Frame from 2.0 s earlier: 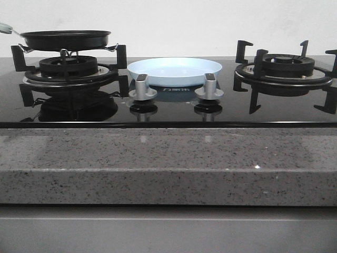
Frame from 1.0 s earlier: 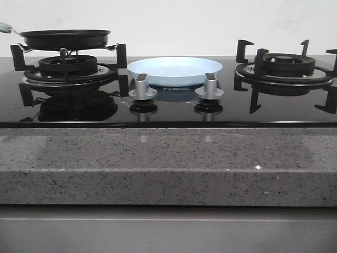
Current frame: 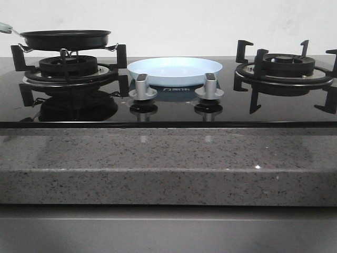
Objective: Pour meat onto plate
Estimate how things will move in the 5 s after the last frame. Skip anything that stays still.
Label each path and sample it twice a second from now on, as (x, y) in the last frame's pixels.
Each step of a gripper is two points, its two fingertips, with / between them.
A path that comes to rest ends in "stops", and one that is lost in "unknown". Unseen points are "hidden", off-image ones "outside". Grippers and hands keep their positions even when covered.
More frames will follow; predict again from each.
light blue plate: (175, 71) (175, 71) (175, 71) (175, 71) (175, 71) (175, 71) (175, 71) (174, 72) (174, 74) (182, 46) (185, 23)
robot's right gripper: outside outside outside outside/(297, 1) (224, 31)/(249, 34) (211, 50)/(233, 51) (208, 65)/(226, 65) (212, 69)/(225, 69) (213, 68)/(215, 68) (221, 36)/(223, 36) outside

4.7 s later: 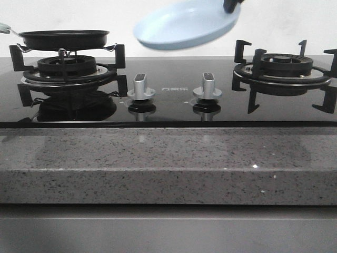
light blue plate: (187, 24) (187, 31) (193, 65) (192, 68) stops
black frying pan: (65, 40) (65, 40) (65, 40) (65, 40) (65, 40) (65, 40) (65, 40) (65, 40) (65, 40) (64, 39) (59, 33)
robot's left gripper: outside outside outside outside outside outside outside outside outside/(5, 4) (4, 34)/(12, 15) (5, 13)/(6, 6)
robot's right gripper: (230, 6)/(231, 6) (240, 1)/(242, 2) (254, 49)/(255, 50) stops

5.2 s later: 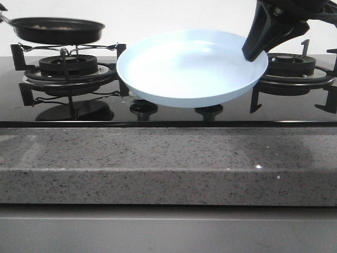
black frying pan: (57, 31) (86, 17) (115, 3) (155, 3) (169, 1) (166, 0) (161, 0) (142, 0) (86, 3) (69, 19) (68, 33)
brown meat slices: (55, 30) hidden hidden (164, 11) (169, 9) (174, 44) (177, 78) stops
robot's left gripper: outside outside outside outside outside outside outside outside outside outside (11, 6)/outside

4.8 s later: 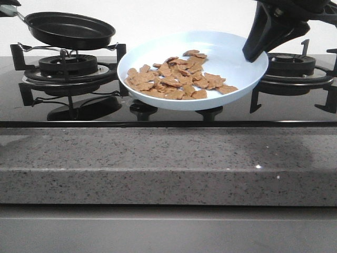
light blue plate: (193, 70) (193, 70) (193, 70) (193, 70) (193, 70) (193, 70) (193, 70) (197, 44) (186, 50) (181, 71) (180, 74)
black frying pan: (69, 31) (66, 36) (68, 38) stops
brown meat slices: (177, 78) (177, 78) (177, 78) (177, 78) (177, 78) (177, 78) (177, 78) (183, 49) (174, 54) (170, 73) (172, 75)
robot's left gripper: (12, 1)/outside (6, 12)/(9, 2) outside/(7, 3) outside outside outside outside outside outside stops
robot's right gripper: (252, 48)/(254, 48) (252, 48)/(254, 48) (252, 48)/(254, 48) (252, 48)/(254, 48) (252, 48)/(254, 48) (252, 48)/(254, 48) (252, 48)/(254, 48) (253, 18)/(255, 19) (229, 35)/(230, 35) (220, 63)/(224, 64) (214, 28)/(233, 35)

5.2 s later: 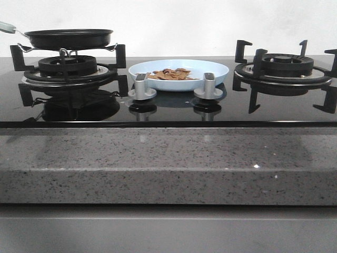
robot's right gripper: outside (288, 16)/(316, 20) outside outside outside outside outside outside outside outside outside

